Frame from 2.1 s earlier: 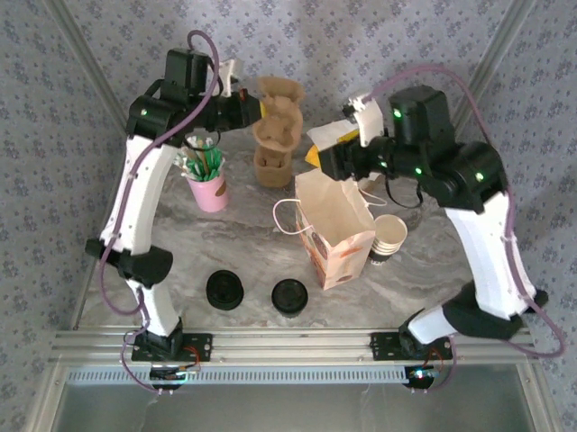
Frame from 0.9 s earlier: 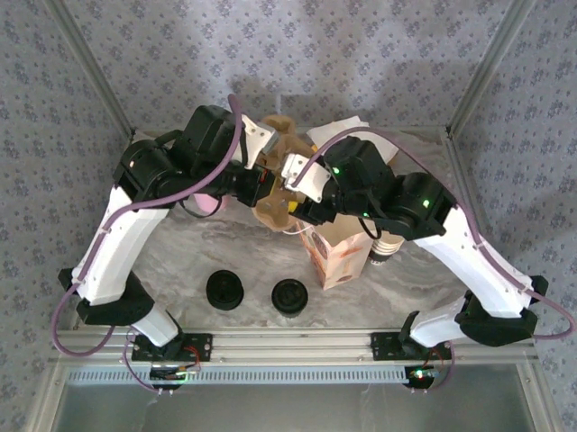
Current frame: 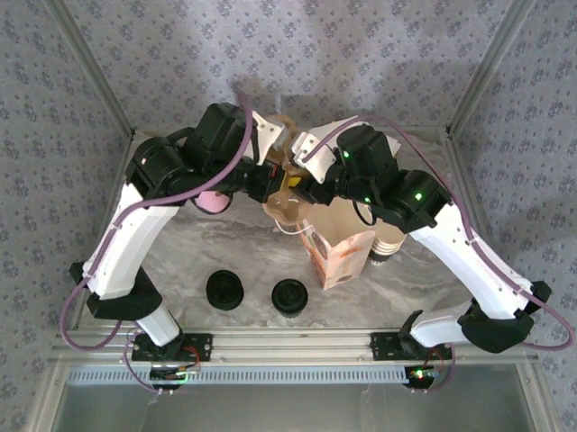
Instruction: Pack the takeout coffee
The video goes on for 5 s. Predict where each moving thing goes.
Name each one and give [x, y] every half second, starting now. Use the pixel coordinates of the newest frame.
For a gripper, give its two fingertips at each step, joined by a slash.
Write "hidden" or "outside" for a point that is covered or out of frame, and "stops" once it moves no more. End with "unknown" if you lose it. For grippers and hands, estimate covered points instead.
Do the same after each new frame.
brown pulp cup carrier: [288, 176] [290, 176] [296, 174] [321, 169] [345, 163] [366, 161] [372, 165] [373, 169] [373, 175] [368, 181] [348, 192]
printed paper bag with handles: [334, 229] [334, 229] [334, 229] [334, 229] [334, 229] [334, 229] [334, 226] [323, 219] [317, 216] stops
robot's left gripper: [278, 176]/[279, 177] [282, 177]/[282, 177] [285, 175]/[286, 175] [279, 171]/[291, 177] [241, 170]/[258, 173] [286, 207]/[311, 203] [297, 207]/[307, 205] [300, 185]/[304, 185] [303, 180]/[309, 181] [291, 167]/[308, 170] [243, 160]/[268, 162]
robot's right gripper: [292, 178]/[305, 158] [293, 179]/[304, 162] [298, 176]/[304, 166] [304, 174]/[310, 166] [339, 162]/[347, 155] [372, 158]/[382, 151] [377, 162]/[388, 155] [378, 164]/[389, 157] [382, 171]/[393, 164] [375, 176]/[385, 168] [341, 184]/[350, 175]

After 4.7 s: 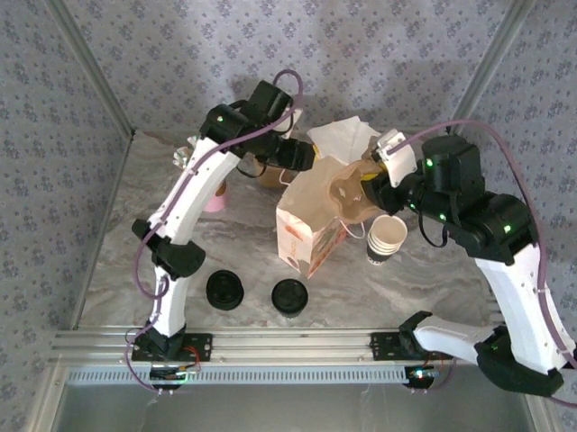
brown pulp cup carrier: [362, 183] [339, 199] [323, 213] [318, 222] [318, 224] [318, 224] [308, 216] [301, 216] [308, 218] [299, 206] [296, 208]
printed paper bag with handles: [318, 216] [318, 216] [318, 216] [318, 216] [318, 216] [318, 216] [314, 203] [305, 205] [305, 210] [299, 198] [300, 199]
robot's left gripper: [283, 158]/[306, 162] [217, 172]/[244, 172] [215, 184]/[241, 183] [228, 188]/[253, 188] [265, 165]/[293, 175] [294, 172]/[307, 180] [303, 174]/[303, 174] [290, 168]/[290, 168] [291, 180]/[291, 180] [286, 165]/[286, 165] [287, 174]/[287, 174]
robot's right gripper: [364, 177]/[374, 169] [329, 186]/[338, 176] [319, 187]/[327, 178] [321, 168]/[336, 158] [355, 181]/[377, 180] [357, 182]/[378, 183] [360, 182]/[380, 183] [353, 177]/[372, 180] [325, 196]/[342, 194] [309, 200]/[325, 199] [304, 199]/[324, 200]

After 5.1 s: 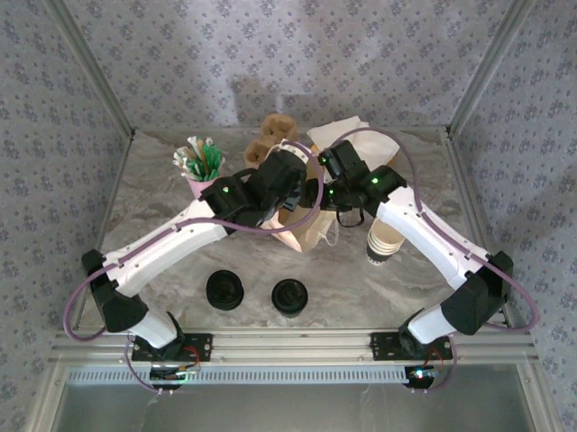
brown pulp cup carrier: [296, 209] [297, 211] [298, 213] [300, 213] [301, 212] [300, 212] [298, 208] [296, 207] [295, 205] [296, 203] [304, 186]
printed paper bag with handles: [300, 200] [301, 199] [302, 199] [302, 199] [302, 200] [302, 201] [300, 199] [297, 200] [294, 200] [293, 197] [285, 190]
robot's left gripper: [287, 175]/[287, 175] [278, 179]/[278, 179] [280, 174]/[280, 174] [284, 177]/[284, 177] [284, 179]/[284, 179] [280, 182]/[280, 182] [283, 185]/[283, 185] [285, 186]/[285, 186] [285, 189]/[285, 189] [279, 188]/[279, 188] [277, 182]/[277, 182]
robot's right gripper: [303, 198]/[323, 200] [299, 201]/[316, 204] [294, 199]/[311, 204] [295, 200]/[313, 203] [287, 202]/[307, 204] [286, 209]/[308, 216] [289, 219]/[313, 227] [298, 226]/[301, 227] [306, 211]/[307, 211] [317, 208]/[317, 208] [330, 186]/[330, 186]

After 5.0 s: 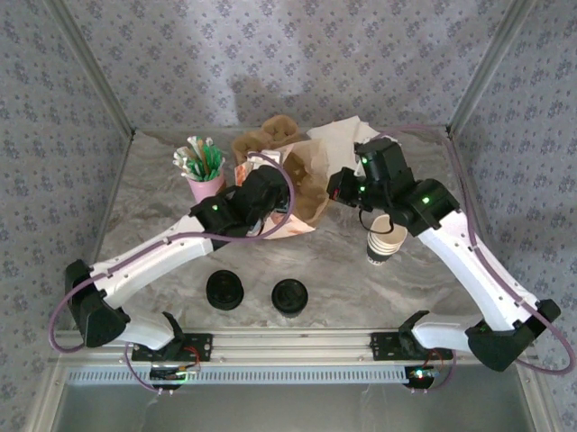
brown pulp cup carrier: [304, 186] [319, 197] [298, 208] [301, 223] [306, 221] [307, 218] [307, 215] [310, 203] [326, 180] [351, 166] [351, 152]
printed paper bag with handles: [285, 190] [285, 190] [288, 191] [307, 206] [308, 202] [309, 199] [308, 197] [302, 193] [300, 188] [311, 195] [317, 200]
robot's left gripper: [278, 182]/[278, 182] [283, 182]/[283, 182] [284, 180]/[284, 180] [290, 181]/[290, 181] [292, 181]/[292, 181] [294, 181]/[294, 181] [294, 182]/[294, 182] [286, 175]/[286, 175] [286, 174]/[286, 174] [286, 178]/[286, 178] [280, 186]/[288, 180]
robot's right gripper: [330, 186]/[330, 186] [340, 172]/[340, 173] [346, 175]/[356, 179] [317, 194]/[329, 199] [313, 211]/[328, 217] [311, 217]/[324, 223] [319, 217]/[320, 217] [322, 198]/[322, 199] [357, 181]/[357, 181] [380, 167]/[380, 167] [381, 158]/[381, 158]

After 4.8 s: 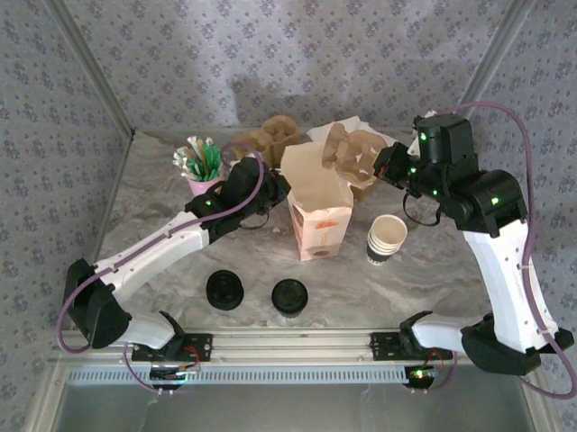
brown pulp cup carrier: [354, 157] [346, 146] [339, 137] [335, 136] [331, 138] [330, 138] [328, 138] [320, 144] [313, 158] [312, 171] [313, 174]
robot's left gripper: [285, 184]/[285, 184] [260, 156]/[282, 146] [286, 123]/[316, 136] [301, 142]/[328, 155] [311, 137]/[333, 148] [317, 137]/[328, 143] [319, 138]/[325, 141] [310, 132]/[317, 135] [302, 147]/[306, 153] [294, 152]/[298, 158] [296, 152]/[299, 157]
robot's right gripper: [380, 160]/[380, 160] [380, 152]/[381, 152] [369, 145]/[369, 145] [366, 146]/[366, 146] [362, 147]/[362, 147] [360, 148]/[361, 148] [358, 147]/[361, 149] [388, 148]/[395, 155] [352, 185]/[362, 191] [342, 192]/[354, 198] [348, 188]/[350, 189]

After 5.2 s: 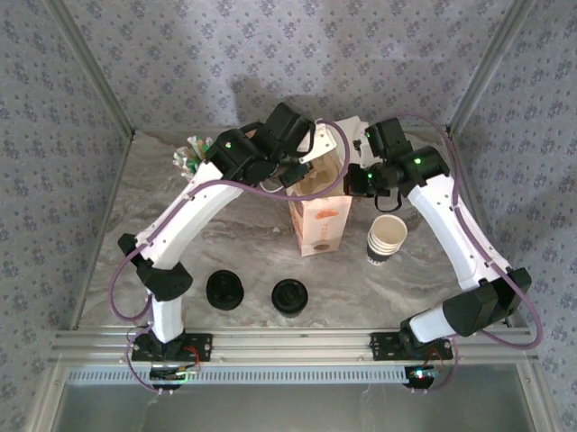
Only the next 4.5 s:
brown pulp cup carrier: [314, 174] [311, 180] [308, 186] [305, 190] [302, 191] [304, 191] [302, 198] [300, 205] stops
printed paper bag with handles: [318, 196] [312, 200] [306, 204] [303, 200] [301, 193] [302, 197] stops
robot's left gripper: [297, 153]/[300, 159] [299, 160]/[302, 166] [296, 178]/[299, 182] [293, 183]/[296, 188] [286, 185]/[289, 189] [292, 190]/[295, 193] [286, 196]/[289, 199] [287, 202]/[290, 205] [288, 209]/[291, 212] [288, 208]/[291, 211]
robot's right gripper: [347, 187]/[348, 187] [342, 188]/[342, 188] [341, 193]/[341, 193] [341, 192]/[341, 192] [337, 189]/[337, 189] [336, 189]/[336, 189] [335, 190]/[335, 190] [336, 189]/[337, 189] [336, 185]/[336, 185] [336, 184]/[336, 184]

